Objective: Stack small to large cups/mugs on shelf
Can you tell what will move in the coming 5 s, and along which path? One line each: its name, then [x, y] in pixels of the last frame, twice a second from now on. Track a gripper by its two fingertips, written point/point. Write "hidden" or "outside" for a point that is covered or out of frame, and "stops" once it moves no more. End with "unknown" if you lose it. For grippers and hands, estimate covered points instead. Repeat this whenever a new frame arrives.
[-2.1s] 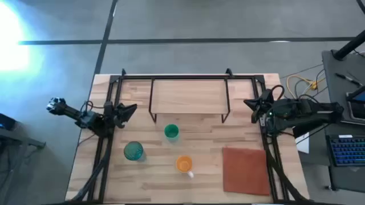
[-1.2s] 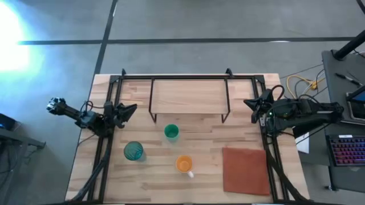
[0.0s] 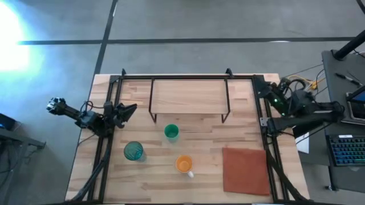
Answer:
white mug with orange interior: [184, 165] [184, 165] [184, 165] [184, 165] [184, 165] [184, 165] [184, 165] [184, 165] [184, 165] [186, 164] [186, 155]
robot's left gripper: [137, 105]/[136, 107] [136, 104]/[135, 105] [131, 98]/[131, 99] [131, 98]/[131, 99] [131, 98]/[131, 99] [131, 99]/[132, 100] [133, 100]/[133, 101] [134, 101]/[134, 103] [134, 102]/[134, 103] [134, 102]/[134, 103] [136, 104]/[137, 106]
robot's right gripper: [251, 75]/[251, 75] [239, 68]/[239, 68] [224, 75]/[224, 75] [200, 88]/[200, 88] [212, 131]/[212, 131] [205, 146]/[205, 146] [193, 155]/[198, 152] [191, 160]/[195, 156] [188, 161]/[191, 157] [189, 157]/[191, 154] [186, 146]/[186, 146]

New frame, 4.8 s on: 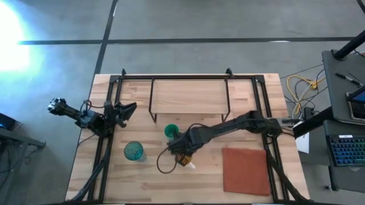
white mug with orange interior: [184, 159] [189, 150] [198, 125] [210, 109] [218, 97] [218, 94] [217, 93] [218, 92] [219, 92] [219, 92] hidden
robot's right gripper: [187, 150]/[187, 150] [192, 141]/[192, 141] [203, 114]/[203, 114] [216, 90]/[216, 90] [228, 92]/[228, 92] [223, 88]/[223, 88] [221, 89]/[225, 88] [216, 79]/[223, 77] [221, 78]/[227, 76] [221, 79]/[226, 76] [198, 89]/[201, 84]

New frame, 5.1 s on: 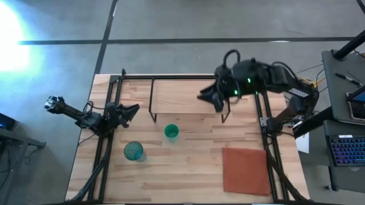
robot's left gripper: [139, 105]/[139, 107] [141, 109]/[141, 110] [141, 109]/[141, 110] [140, 107]/[140, 108] [140, 109]/[139, 111] [142, 126]/[140, 128] [139, 131]/[138, 134] [139, 128]/[138, 132] [139, 125]/[139, 129] stops
robot's right gripper: [197, 96]/[200, 92] [204, 131]/[208, 127] [201, 148]/[205, 144] [204, 154]/[206, 148] [198, 154]/[200, 148] [178, 145]/[181, 141] [168, 139]/[170, 133] [168, 140]/[169, 133] [172, 141]/[173, 134] [170, 136]/[170, 136] [179, 130]/[179, 130]

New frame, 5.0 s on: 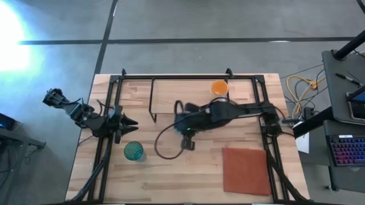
large translucent teal tumbler: [135, 151] [135, 151] [135, 151] [135, 151] [135, 151] [135, 151] [135, 151] [135, 151] [134, 150] [136, 138] [152, 104]
robot's left gripper: [139, 124]/[140, 128] [140, 122]/[140, 126] [140, 121]/[140, 125] [140, 121]/[140, 125] [140, 122]/[140, 125] [140, 121]/[140, 125] [138, 133]/[138, 137] [136, 142]/[136, 146] [139, 145]/[139, 148] [134, 132]/[134, 132] [147, 90]/[147, 90]
robot's right gripper: [179, 130]/[179, 130] [187, 97]/[187, 97] [186, 96]/[186, 96] [188, 95]/[188, 95] [187, 96]/[187, 93] [189, 93]/[190, 91] [191, 88]/[193, 83] [199, 97]/[203, 89] [199, 107]/[203, 98] [203, 114]/[207, 106] [190, 127]/[195, 121]

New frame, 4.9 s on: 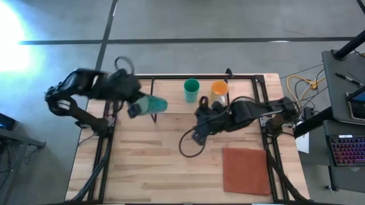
large translucent teal tumbler: [150, 105] [158, 100] [161, 95] [162, 94] stops
robot's left gripper: [143, 93]/[143, 93] [158, 90]/[158, 90] [161, 85]/[161, 85] [165, 86]/[165, 86] [165, 81]/[165, 84] [163, 71]/[164, 75] [160, 69]/[160, 73] [167, 113]/[167, 116] [155, 122]/[154, 124] [140, 116]/[139, 118] [138, 113]/[137, 115]
robot's right gripper: [195, 126]/[200, 119] [179, 118]/[179, 118] [177, 121]/[177, 121] [177, 121]/[177, 121] [177, 121]/[177, 121] [177, 122]/[177, 122] [183, 115]/[183, 115] [215, 141]/[215, 141] [232, 131]/[232, 131] [240, 127]/[240, 127] [251, 126]/[251, 126]

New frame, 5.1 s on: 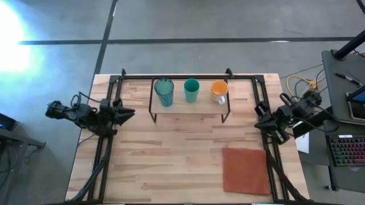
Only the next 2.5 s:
robot's left gripper: [136, 111]/[136, 113] [138, 116]/[137, 118] [141, 118]/[141, 119] stops
robot's right gripper: [254, 126]/[254, 126] [247, 131]/[247, 131] [238, 137]/[238, 137] stops

